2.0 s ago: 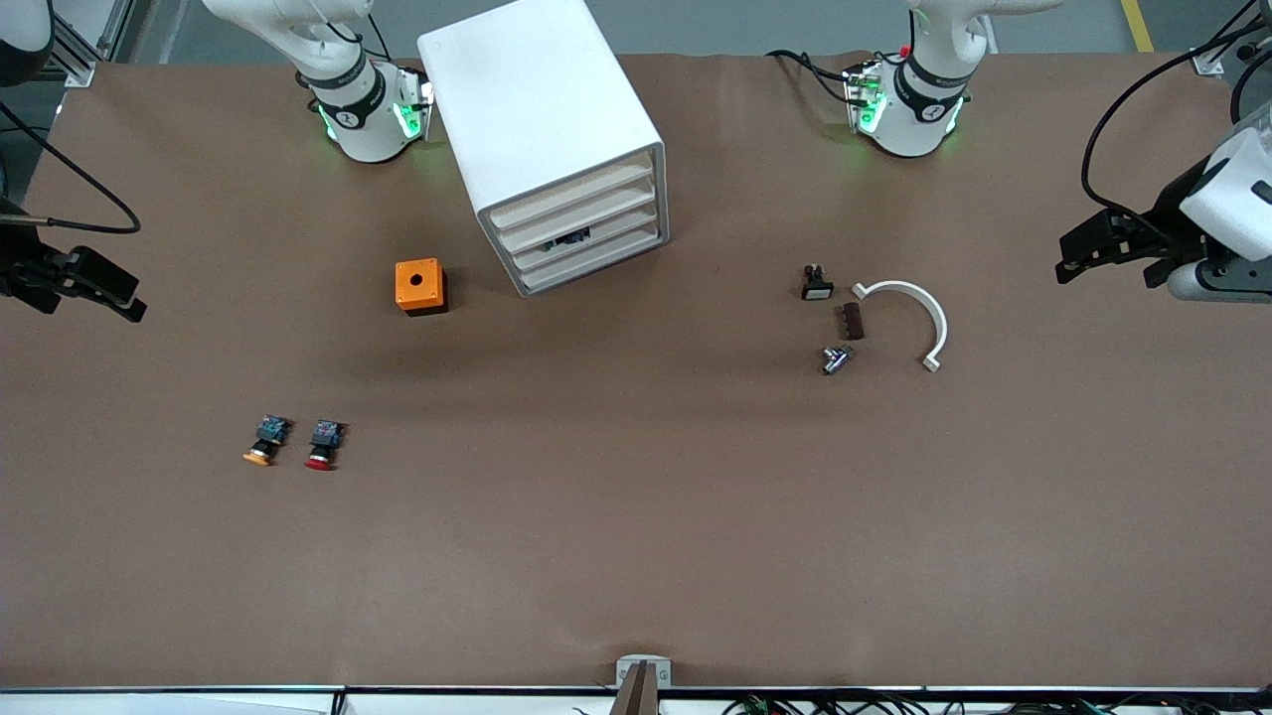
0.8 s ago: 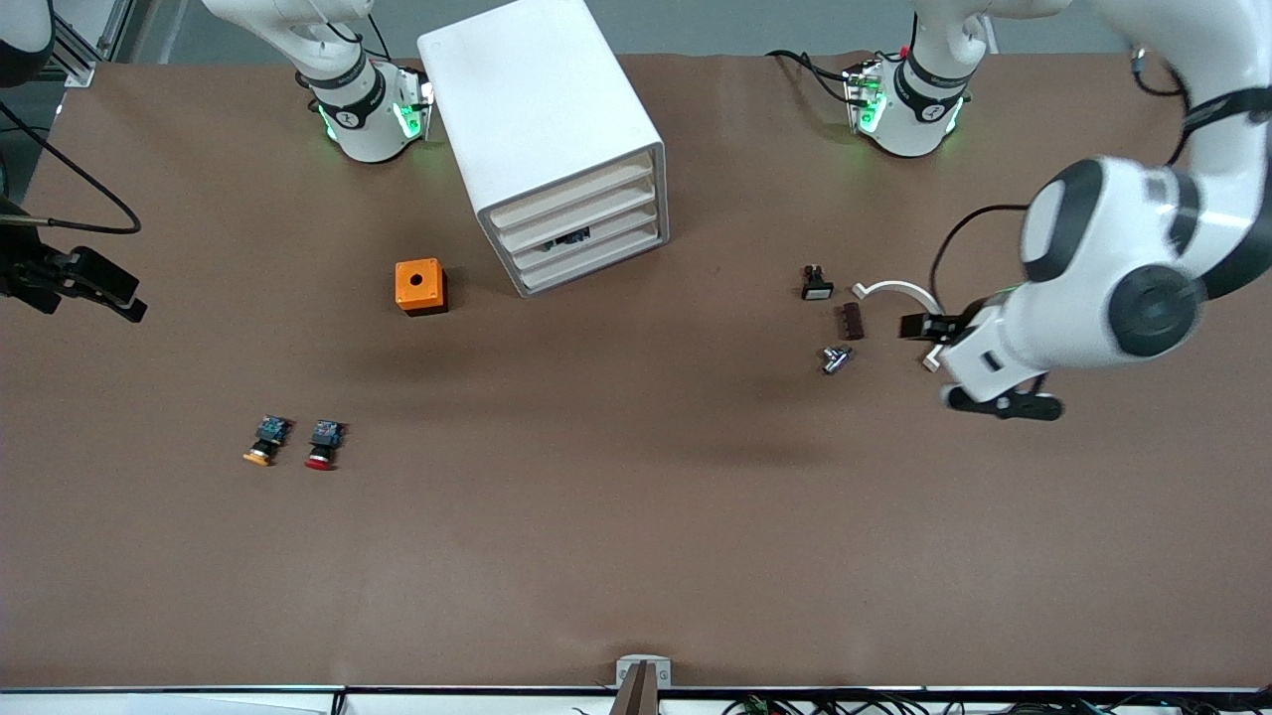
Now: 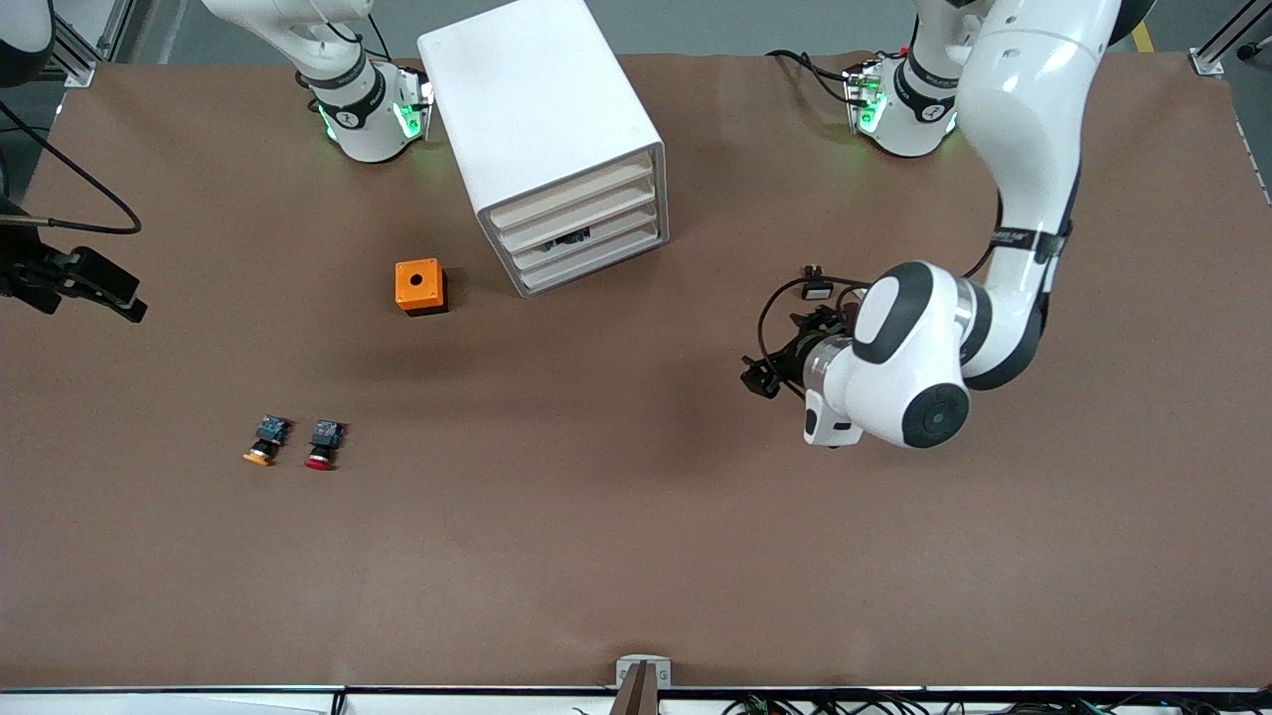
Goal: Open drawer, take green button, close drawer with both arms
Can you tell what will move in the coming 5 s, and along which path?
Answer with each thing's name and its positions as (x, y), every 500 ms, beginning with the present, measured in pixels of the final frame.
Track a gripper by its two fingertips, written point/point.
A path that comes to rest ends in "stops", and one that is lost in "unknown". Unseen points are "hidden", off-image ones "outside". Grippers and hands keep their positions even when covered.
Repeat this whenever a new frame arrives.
green push button: (566, 236) (566, 236) (566, 236) (566, 236) (566, 236) (566, 236) (566, 236) (567, 238) (575, 254) (590, 287) (596, 304)
white drawer: (564, 199) (564, 199) (564, 199) (564, 199) (564, 199) (564, 199) (564, 199) (565, 201) (573, 216) (588, 249) (594, 266)
robot's left gripper: (746, 360)/(789, 320) (698, 352)/(714, 301) (656, 304)/(658, 262) (638, 287)/(634, 253) (623, 256)/(620, 230) (626, 224)/(624, 206) (627, 214)/(627, 207) (629, 217)/(629, 213) (637, 235)/(637, 231) (656, 277)/(655, 271) (664, 293)/(663, 283)
robot's right gripper: (59, 307)/(139, 315) (59, 307)/(139, 315) (59, 307)/(139, 315) (59, 307)/(139, 315) (60, 307)/(140, 315) (60, 307)/(140, 315) (60, 307)/(140, 315) (60, 307)/(140, 315) (60, 307)/(140, 315) (60, 306)/(139, 315) (155, 319)/(219, 348)

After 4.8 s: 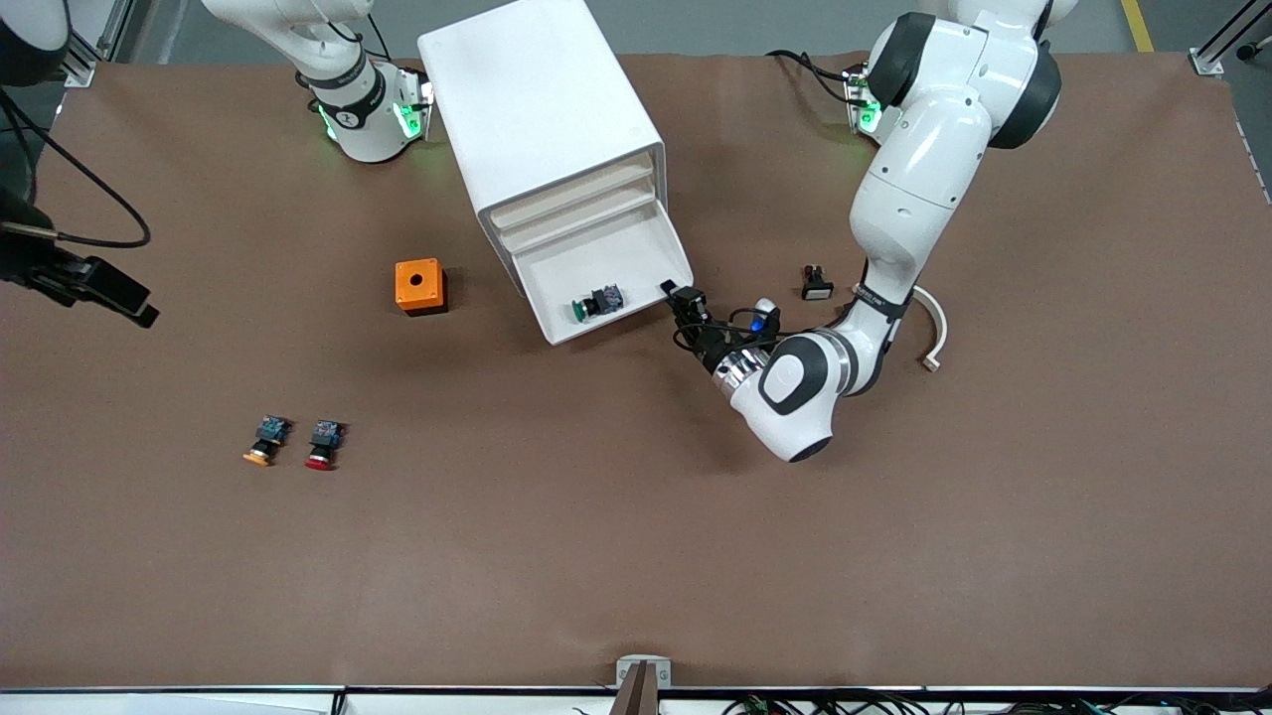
green push button: (596, 304) (596, 304) (596, 304) (596, 304) (596, 304) (596, 304) (596, 304) (596, 304) (595, 302) (583, 312) (509, 350)
robot's left gripper: (663, 289)/(663, 282) (662, 305)/(664, 279) (659, 323)/(679, 279) (683, 355)/(720, 315) (688, 404)/(727, 366) (691, 421)/(737, 387) (666, 416)/(718, 390) (666, 413)/(717, 388) (667, 413)/(718, 388) (666, 411)/(717, 386) (636, 372)/(686, 349)
robot's right gripper: (83, 301)/(154, 321) (217, 341)/(280, 371) (314, 321)/(368, 357) (410, 303)/(454, 347) (474, 287)/(510, 332) (532, 280)/(564, 323) (572, 276)/(601, 318) (581, 280)/(605, 315) (588, 290)/(600, 308) (585, 296)/(599, 315) (507, 338)/(526, 356)

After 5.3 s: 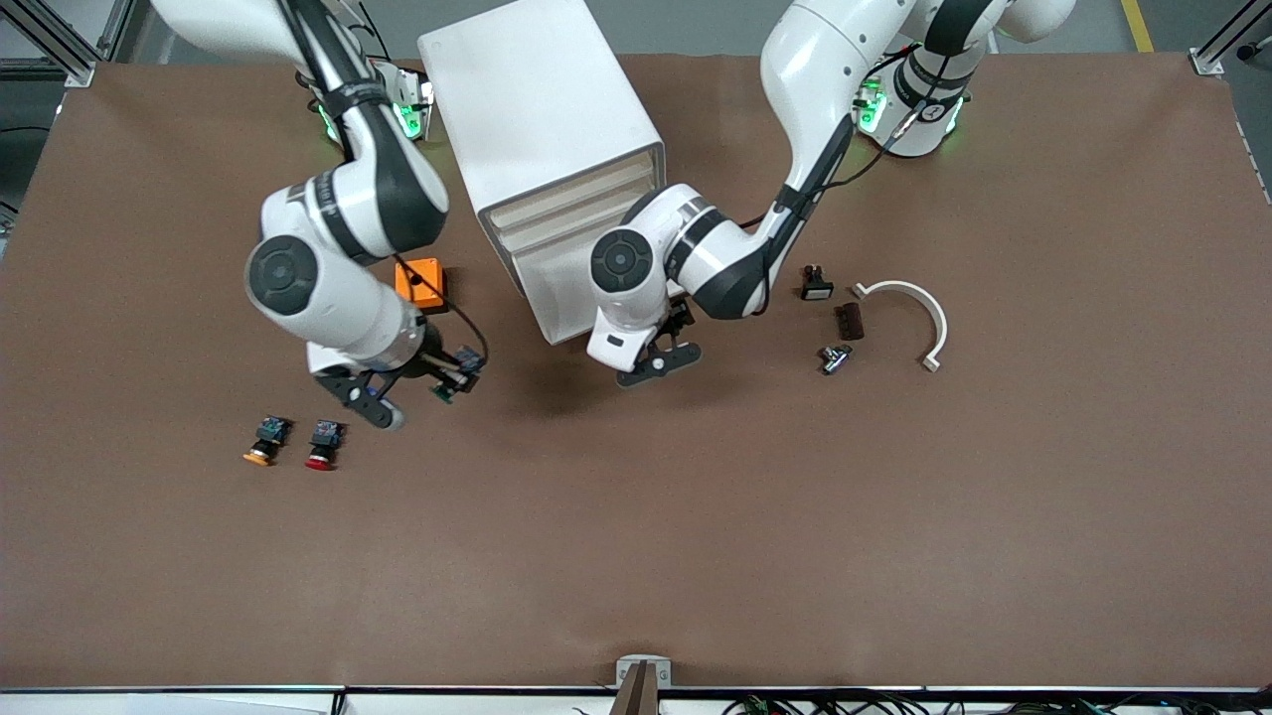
green push button: (457, 375) (356, 426) (348, 463) (364, 469) stops
white drawer: (594, 266) (592, 262) (578, 231) (566, 204) stops
robot's left gripper: (620, 348)/(670, 329) (602, 327)/(651, 309) (581, 297)/(628, 278) (562, 274)/(608, 252) (559, 262)/(603, 238) (559, 263)/(602, 239) (593, 323)/(642, 297) (746, 335)/(809, 317) (913, 311)/(984, 308) (1009, 254)/(1085, 256) (1041, 252)/(1121, 253)
robot's right gripper: (446, 369)/(467, 383) (350, 417)/(375, 424) (338, 460)/(363, 462) (352, 465)/(376, 467) (347, 467)/(382, 469) (279, 476)/(335, 481) (202, 430)/(266, 435) (131, 371)/(206, 374) (68, 334)/(153, 338) (70, 323)/(154, 327) (72, 316)/(155, 320)

